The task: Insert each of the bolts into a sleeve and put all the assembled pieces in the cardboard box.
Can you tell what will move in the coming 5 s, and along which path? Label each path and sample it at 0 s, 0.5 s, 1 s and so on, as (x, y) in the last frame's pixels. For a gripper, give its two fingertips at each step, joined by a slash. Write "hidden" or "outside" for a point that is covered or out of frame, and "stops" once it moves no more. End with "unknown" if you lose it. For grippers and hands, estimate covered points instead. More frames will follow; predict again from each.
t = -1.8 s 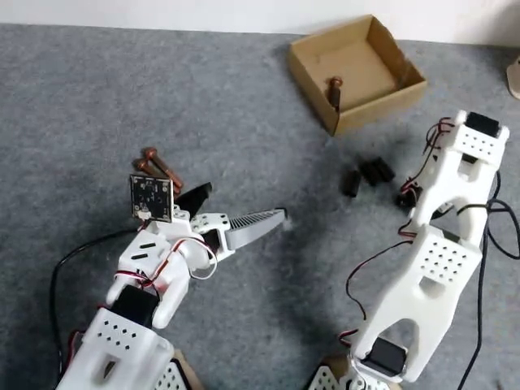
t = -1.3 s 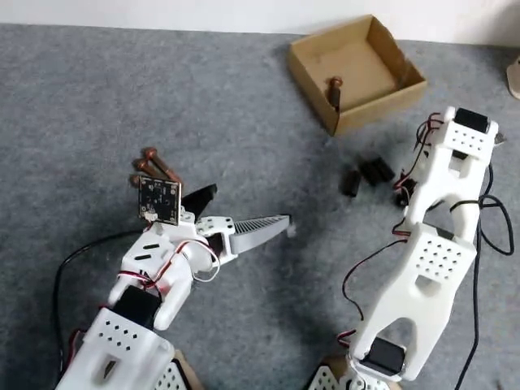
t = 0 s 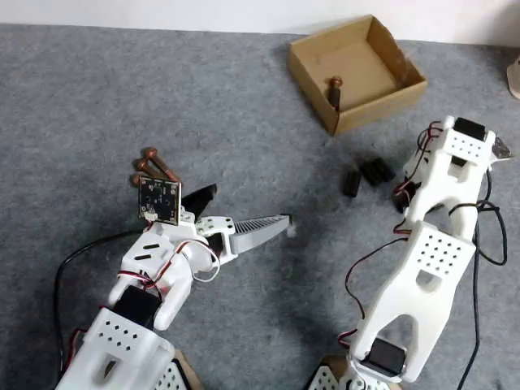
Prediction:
left gripper: (215, 188)/(290, 219) (177, 193)/(221, 204) (144, 201)/(162, 196) (130, 222)/(140, 217) (120, 234)/(128, 228) (120, 238)/(129, 229) (131, 236)/(139, 224) (144, 233)/(150, 218) (154, 231)/(157, 214) stops
right gripper: (404, 196)/(427, 205) (395, 195)/(413, 202) (387, 195)/(402, 200) stops

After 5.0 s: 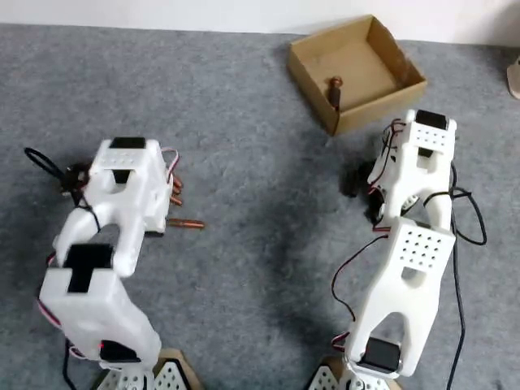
copper bolt: (174, 223) (174, 223) (166, 228) (163, 227) (162, 223) (169, 215) (194, 182) (219, 157) (234, 157) (247, 164) (260, 170)
black sleeve: hidden hidden hidden hidden hidden hidden (298, 212) (295, 194) (290, 186) (286, 194) (281, 201)
left gripper: (152, 230)/(154, 214) (152, 227)/(154, 216) (146, 229)/(150, 219) (145, 223)/(150, 214) (146, 211)/(154, 205) (155, 200)/(164, 194) (184, 168)/(194, 166) (211, 144)/(221, 145) (226, 145)/(237, 145) (236, 153)/(248, 152) (247, 160)/(260, 159)
right gripper: (387, 195)/(399, 199) (387, 195)/(399, 199) (378, 190)/(391, 193) (362, 174)/(376, 177) (342, 152)/(356, 153) (324, 157)/(338, 157) (300, 192)/(316, 191) (285, 191)/(303, 189) (280, 182)/(298, 180) (276, 187)/(293, 184) (272, 193)/(289, 188)

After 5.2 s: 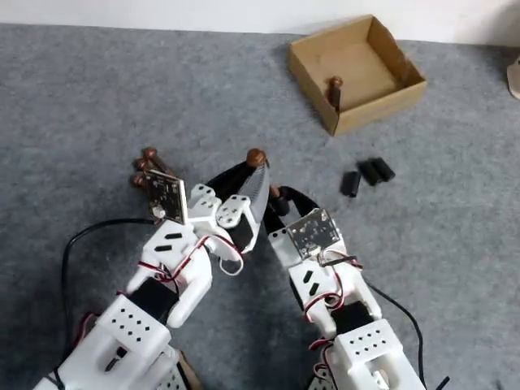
copper bolt: (265, 173) hidden (292, 197) (299, 204) (310, 216) (326, 164) (343, 111) hidden hidden hidden hidden
black sleeve: (279, 204) (282, 205) (289, 205) (299, 212) (310, 223) hidden hidden hidden hidden hidden hidden
left gripper: (251, 163)/(264, 162) (232, 171)/(282, 181) (187, 187)/(250, 185) (161, 203)/(223, 189) (161, 214)/(221, 198) (168, 219)/(229, 207) (176, 225)/(237, 217) (179, 227)/(240, 220) stops
right gripper: (270, 195)/(287, 190) (271, 196)/(289, 191) (279, 195)/(297, 190) (289, 203)/(308, 199) (300, 217)/(319, 214) (317, 165)/(336, 164) (335, 114)/(352, 113) (342, 92)/(359, 91) (343, 89)/(359, 89) (344, 87)/(360, 87) (356, 90)/(377, 90)

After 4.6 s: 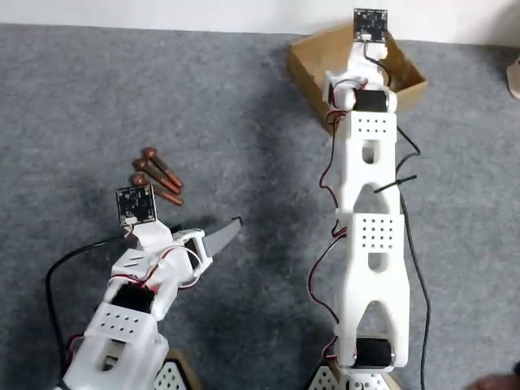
left gripper: (179, 227)/(240, 220) (179, 227)/(240, 220) (179, 227)/(240, 220) (179, 227)/(240, 220) (179, 227)/(240, 220) (179, 227)/(240, 220) (179, 227)/(240, 220) (178, 226)/(238, 218) (176, 223)/(236, 215) (167, 219)/(227, 206) (148, 215)/(206, 189)
right gripper: (344, 86)/(360, 86) (359, 91)/(381, 91) (368, 103)/(394, 104) (367, 125)/(395, 128) (364, 142)/(392, 145) (357, 163)/(385, 165) (347, 177)/(375, 179) (344, 179)/(368, 182) (344, 178)/(363, 183) stops

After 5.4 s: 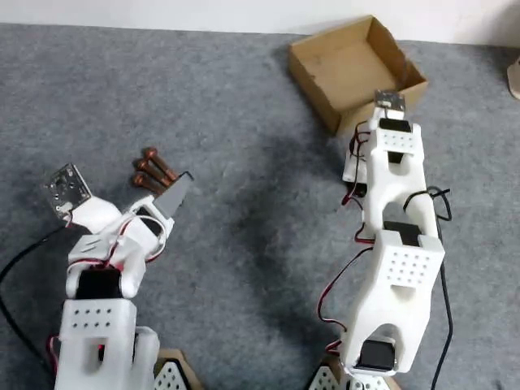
copper bolt: (156, 189) (156, 189) (156, 189) (156, 189) (156, 189) (156, 189) (155, 188) (150, 193) (165, 205) (185, 215) (199, 204)
left gripper: (133, 211)/(189, 175) (124, 233)/(171, 193) (117, 249)/(152, 214) (116, 230)/(144, 200) (123, 212)/(145, 185) (132, 200)/(149, 176) (138, 192)/(147, 178) (136, 191)/(143, 183) (150, 199)/(157, 191) (170, 205)/(179, 198) (188, 189)/(198, 184)
right gripper: (344, 178)/(360, 184) (344, 178)/(360, 184) (344, 178)/(360, 184) (344, 178)/(360, 184) (344, 178)/(360, 184) (344, 178)/(360, 184) (344, 178)/(360, 184) (344, 178)/(360, 184) (341, 183)/(357, 186) (336, 188)/(353, 188) (326, 189)/(343, 188)

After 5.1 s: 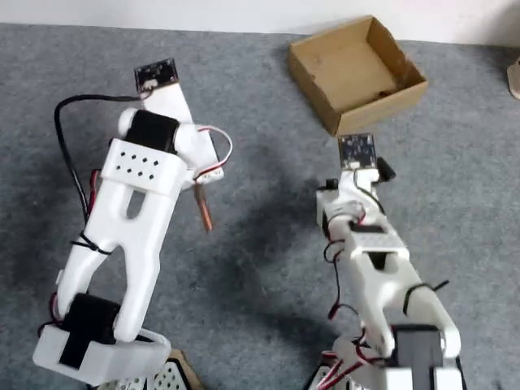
copper bolt: (201, 202) (235, 183) (245, 160) (253, 147) (259, 154) (261, 152) (269, 153) (269, 162) (271, 171) (277, 176) (292, 190)
black sleeve: (332, 189) (328, 186) (327, 182) (316, 185) (300, 185) (283, 189) (281, 190) (279, 192) (279, 193) (284, 193) (293, 197)
left gripper: (190, 184)/(201, 180) (225, 164)/(236, 161) (238, 142)/(249, 141) (244, 130)/(256, 130) (247, 139)/(261, 136) (248, 137)/(262, 133) (256, 140)/(271, 136) (256, 149)/(272, 146) (258, 159)/(276, 156) (261, 162)/(296, 166) (259, 167)/(336, 200)
right gripper: (323, 189)/(340, 188) (318, 185)/(336, 183) (317, 178)/(336, 177) (306, 182)/(325, 180) (291, 181)/(309, 178) (273, 185)/(292, 180) (271, 186)/(289, 181) (270, 187)/(287, 182) (270, 188)/(288, 183) (275, 189)/(294, 184) (284, 189)/(302, 184)

